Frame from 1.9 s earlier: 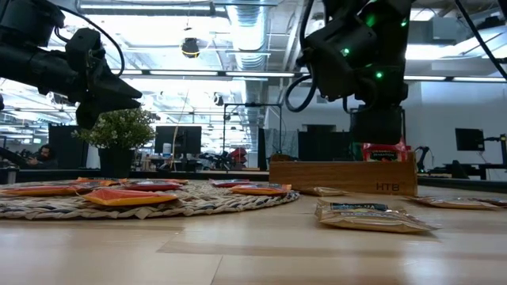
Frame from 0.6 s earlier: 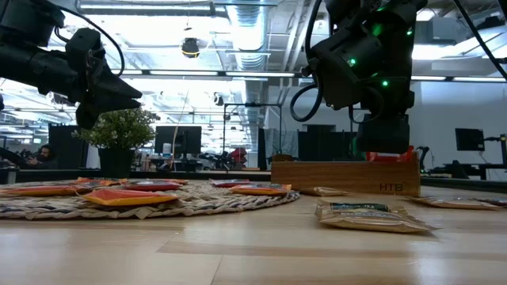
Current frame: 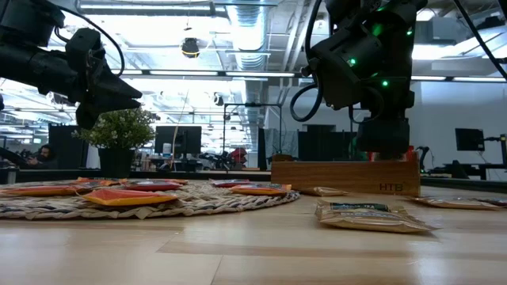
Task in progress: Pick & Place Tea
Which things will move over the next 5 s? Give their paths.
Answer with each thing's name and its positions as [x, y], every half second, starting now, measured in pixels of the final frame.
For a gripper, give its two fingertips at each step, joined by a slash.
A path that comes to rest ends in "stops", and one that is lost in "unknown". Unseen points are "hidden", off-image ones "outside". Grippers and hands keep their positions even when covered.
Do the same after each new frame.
robot's left gripper: [140, 104]/[141, 96] [140, 104]/[141, 96] [140, 104]/[141, 96] [140, 101]/[139, 91] [157, 79]/[157, 69] [206, 98]/[209, 90] [230, 135]/[233, 131] [222, 156]/[228, 153] [235, 147]/[241, 145] [225, 167]/[230, 169] [222, 181]/[227, 183]
robot's right gripper: [386, 146]/[387, 137] [381, 137]/[383, 124] [375, 74]/[380, 71] [422, 62]/[422, 62] [434, 32]/[434, 32] [436, 24]/[436, 24] stops

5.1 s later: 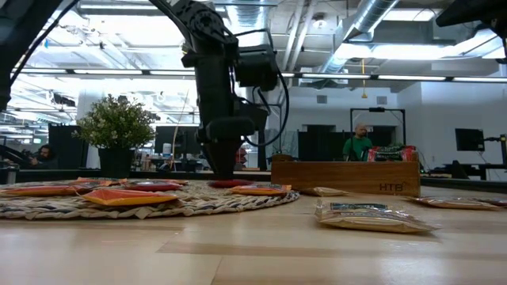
red tea packet: [231, 183] [231, 183] [239, 149] [249, 117] [268, 87] [287, 57] [303, 34] [305, 37] [307, 36] [307, 35] [311, 57]
orange and red tea packet: [130, 197] [130, 197] [136, 197] [141, 196] stops
robot's left gripper: [221, 183]/[226, 186] [222, 185]/[224, 186] [219, 180]/[219, 180] [243, 104]/[243, 104] [285, 45]/[285, 45] [292, 34]/[292, 34] [292, 35]/[292, 35] [294, 34]/[294, 34] [295, 34]/[295, 34] stops
robot's right gripper: [437, 24]/[437, 24] [437, 24]/[437, 24] [437, 23]/[437, 23] [437, 18]/[437, 18] [389, 8]/[390, 12] [335, 3]/[339, 24] [310, 20]/[314, 41] [302, 24]/[307, 44] [298, 30]/[299, 39] [299, 34]/[299, 34] [301, 44]/[301, 44]

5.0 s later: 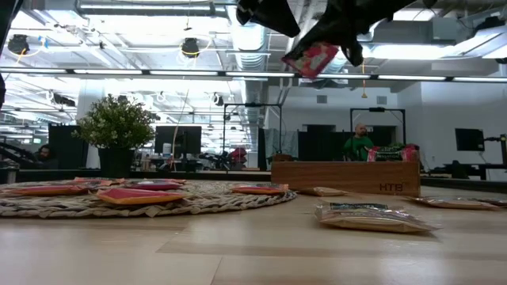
red tea packet: [311, 57] [338, 70] [365, 59] [371, 90] [379, 111] [382, 119] [385, 127] [384, 137] [384, 144] [384, 148] [384, 154]
robot's left gripper: [295, 34]/[297, 32] [259, 61]/[263, 61] [242, 107]/[246, 106] [251, 115]/[253, 109] [248, 115]/[249, 108] [215, 100]/[216, 92] [203, 91]/[204, 83] [200, 94]/[200, 86] stops
robot's right gripper: [301, 44]/[301, 44] [327, 59]/[328, 59] [359, 45]/[359, 45] [368, 74]/[368, 74] [375, 92]/[375, 92] [388, 94]/[388, 94] [384, 107]/[384, 107] [384, 115]/[384, 115] [383, 125]/[383, 125] [384, 131]/[384, 131] [383, 130]/[384, 131]

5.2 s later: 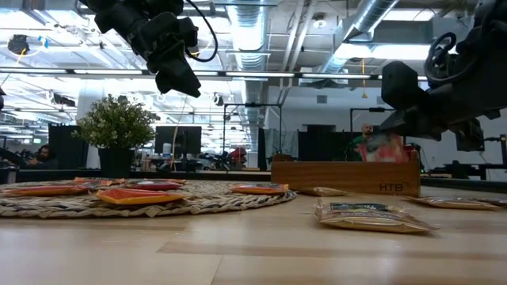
red tea packet: [383, 156] [389, 167] stops
robot's left gripper: [200, 94]/[200, 87] [198, 96]/[198, 88] [193, 94]/[192, 84] [178, 99]/[179, 86] [157, 111]/[163, 99] [140, 165]/[147, 160] [141, 174]/[148, 169] [147, 172]/[155, 168] stops
robot's right gripper: [381, 130]/[385, 132] [376, 122]/[384, 127] [393, 63]/[401, 66] [422, 52]/[422, 52] [430, 29]/[430, 29] [442, 26]/[442, 26] [443, 32]/[443, 32] [443, 32]/[443, 32] [437, 38]/[437, 38] [440, 63]/[440, 63] [421, 93]/[421, 93]

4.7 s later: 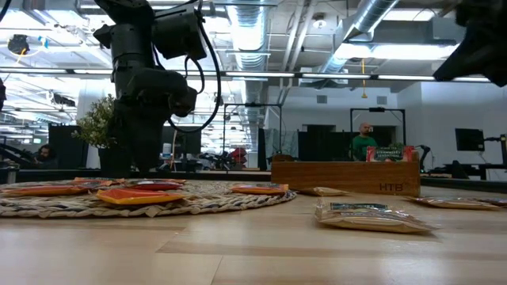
red tea packet: [153, 186] [153, 186] [153, 186] [153, 186] [153, 186] [153, 186] [153, 186] [152, 184] [154, 176] [162, 165] [207, 117]
orange and red tea packet: [141, 196] [141, 196] [141, 196] [141, 196] [141, 196] [141, 196] [141, 196] [145, 197] [153, 198] stops
orange tea packet: [259, 188] [259, 188] [259, 188] [259, 188] [259, 188] [259, 188] [259, 188] [263, 189] [270, 189] stops
orange tea packet: [47, 190] [47, 190] [47, 190] [47, 190] [47, 190] [47, 190] [47, 190] [50, 191] [55, 192] stops
robot's left gripper: [146, 172]/[154, 167] [143, 173]/[149, 168] [143, 173]/[149, 168] [147, 174]/[155, 171] [142, 182]/[152, 178] [150, 173]/[160, 169] [138, 174]/[147, 172] [136, 192]/[145, 191] [141, 192]/[141, 192] [146, 165]/[146, 165] [196, 113]/[196, 113]
robot's right gripper: [434, 80]/[434, 80] [405, 88]/[405, 88] [392, 94]/[392, 94] [392, 91]/[392, 91] [393, 92]/[393, 92] [393, 92]/[393, 92] [393, 92]/[393, 92] [392, 91]/[392, 91] [392, 91]/[392, 91] [392, 91]/[392, 91] [384, 69]/[384, 69]

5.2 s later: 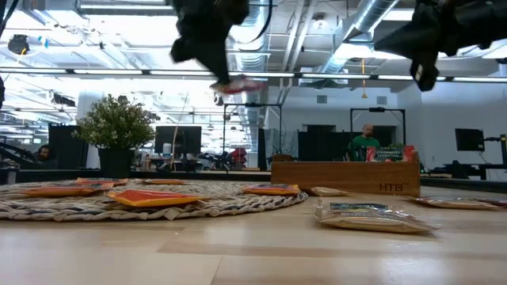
red tea packet: [238, 85] [265, 58] [271, 54] [271, 56] [271, 57] [271, 61] [271, 64] [273, 72] [308, 87] [344, 102] [379, 116]
robot's left gripper: [227, 80]/[227, 80] [259, 51]/[259, 51] [259, 51]/[259, 51] [259, 52]/[259, 52] [260, 52]/[260, 52] [260, 51]/[260, 51] [259, 52]/[260, 51] [234, 66]/[240, 65] [200, 85]/[204, 89] [193, 111]/[197, 116] [199, 126]/[202, 130]
robot's right gripper: [372, 48]/[372, 48] [328, 35]/[327, 43] [288, 33]/[288, 54] [272, 33]/[271, 55] [267, 40]/[267, 53] [267, 47]/[267, 48] [267, 50]/[267, 50] [270, 59]/[270, 59] [313, 52]/[313, 52] [364, 67]/[364, 67] [385, 100]/[385, 100]

